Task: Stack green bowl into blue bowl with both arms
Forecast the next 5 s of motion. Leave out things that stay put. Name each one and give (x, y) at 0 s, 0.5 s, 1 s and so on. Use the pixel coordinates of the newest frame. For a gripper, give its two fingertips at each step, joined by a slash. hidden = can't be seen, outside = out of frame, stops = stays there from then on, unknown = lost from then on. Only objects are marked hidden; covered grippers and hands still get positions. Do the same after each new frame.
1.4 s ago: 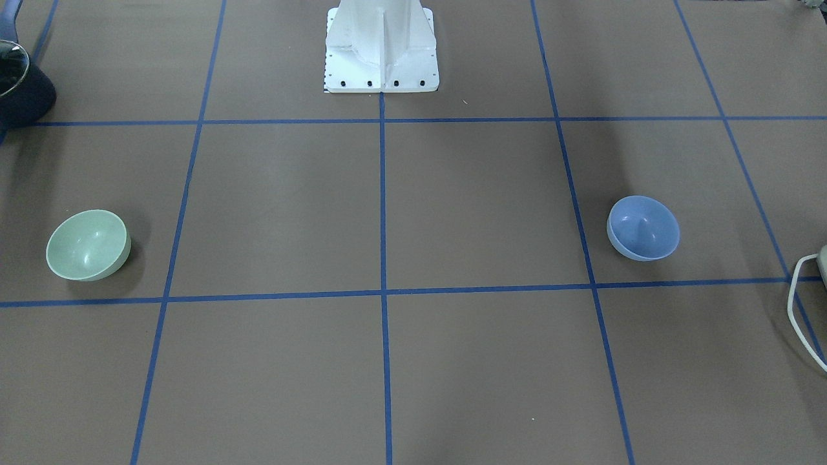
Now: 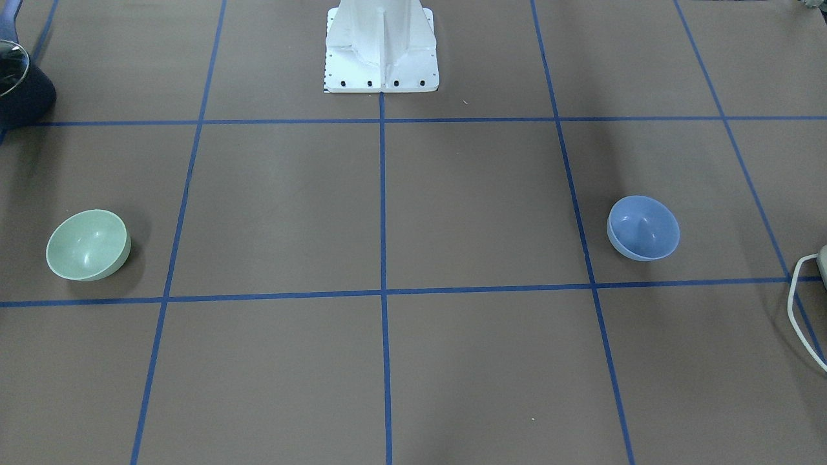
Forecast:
blue bowl: (643, 229) (643, 229) (643, 229) (642, 229) (633, 229) (624, 229) (594, 228) (512, 227) (430, 226) (384, 225) (383, 224)
robot's left gripper: outside outside outside/(786, 199) (734, 225)/(691, 221) (691, 238)/(652, 234) (665, 238)/(662, 238) (636, 236)/(635, 236) (529, 234)/(527, 234) (435, 223)/(434, 224) (417, 221)/(415, 221) (418, 220)/(412, 220)
robot's right gripper: outside outside (7, 227)/outside (53, 233)/outside stops

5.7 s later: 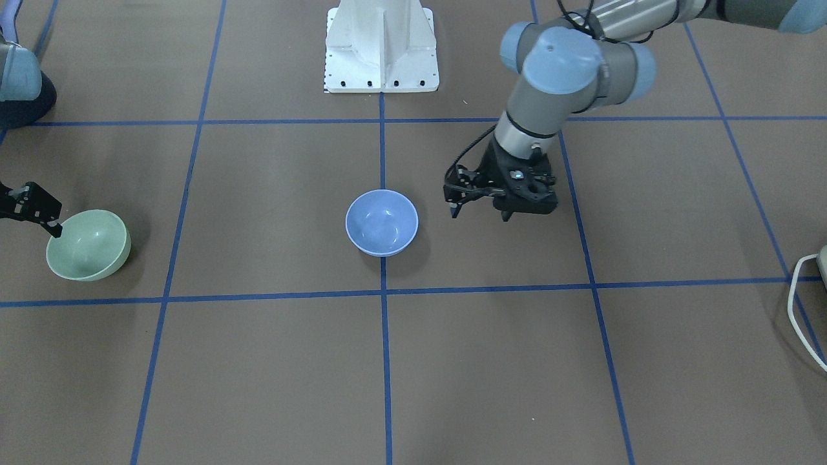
green bowl: (88, 245) (88, 245) (88, 245) (88, 245) (87, 245) (85, 244) (83, 243) (175, 222) (266, 202) (347, 186) (362, 197)
robot's left gripper: (501, 218)/(456, 214) (701, 228)/(651, 216) outside/(825, 178) outside outside outside outside outside outside stops
robot's right gripper: (58, 234)/outside (55, 232)/outside (43, 233)/outside (51, 248)/outside (69, 256)/(25, 270) (54, 260)/(49, 262) (45, 256)/(43, 257) (76, 247)/(74, 248) (220, 217)/(218, 217) (315, 183)/(313, 183) (344, 190)/(342, 190)

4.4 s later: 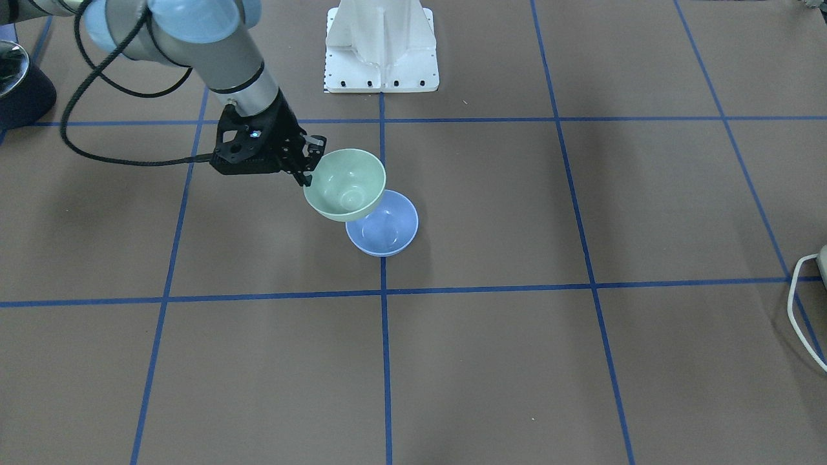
green bowl: (345, 185) (360, 195) (375, 206) (384, 213) stops
robot's right gripper: (305, 186)/(303, 186) (342, 188)/(340, 188) (349, 200)/(347, 200) (348, 214)/(346, 214) (347, 217)/(345, 217) (348, 215)/(346, 215) (356, 220)/(328, 219) (274, 260)/(218, 262) (36, 290)/outside outside outside

